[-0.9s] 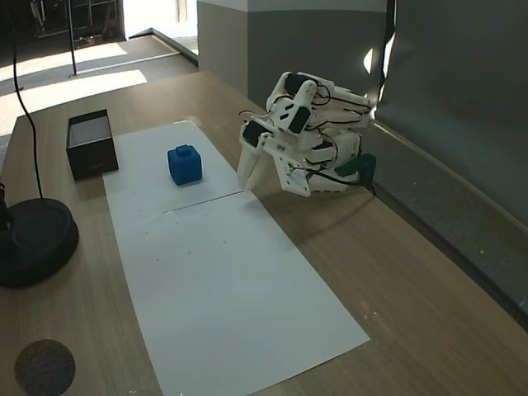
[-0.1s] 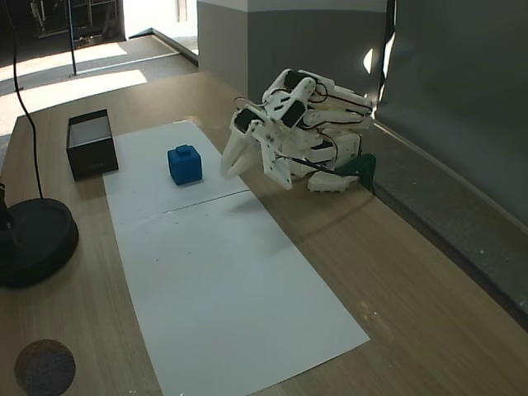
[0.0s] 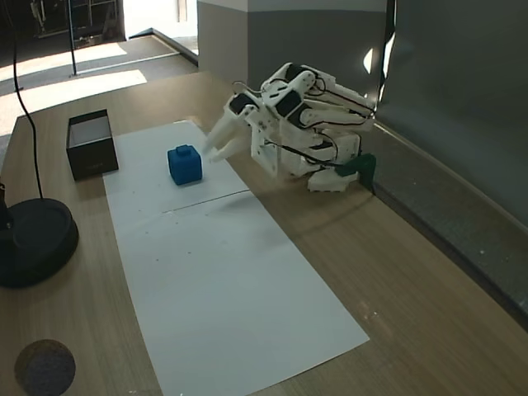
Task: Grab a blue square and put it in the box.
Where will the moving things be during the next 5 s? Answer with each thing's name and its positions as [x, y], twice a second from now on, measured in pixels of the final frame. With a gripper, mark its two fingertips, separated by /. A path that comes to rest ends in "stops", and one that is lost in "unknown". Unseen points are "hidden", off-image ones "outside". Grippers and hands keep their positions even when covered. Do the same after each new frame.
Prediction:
blue cube block: [185, 165] [185, 165] [185, 165] [177, 155] [169, 146] hidden hidden hidden [96, 143] stops
gripper: [210, 161]/[205, 156] [205, 110]/[179, 87] [209, 136]/[166, 140] [208, 163]/[169, 172] [192, 162]/[174, 165] [106, 63]/[94, 51] [94, 114]/[82, 103] [97, 124]/[76, 106] [98, 77]/[97, 76] outside [249, 25]/[249, 25]

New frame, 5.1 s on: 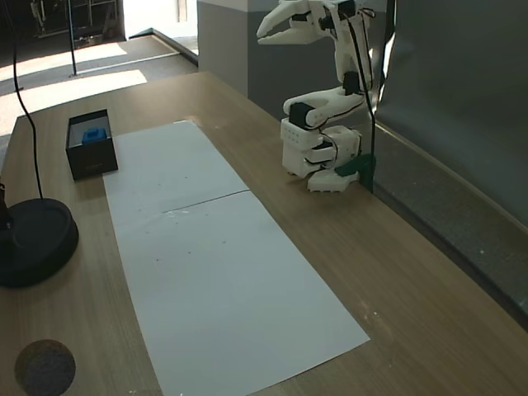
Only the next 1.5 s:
gripper: [255, 37]/[255, 37] [220, 96]/[220, 96] [193, 161]/[193, 161] [225, 187]/[225, 187]

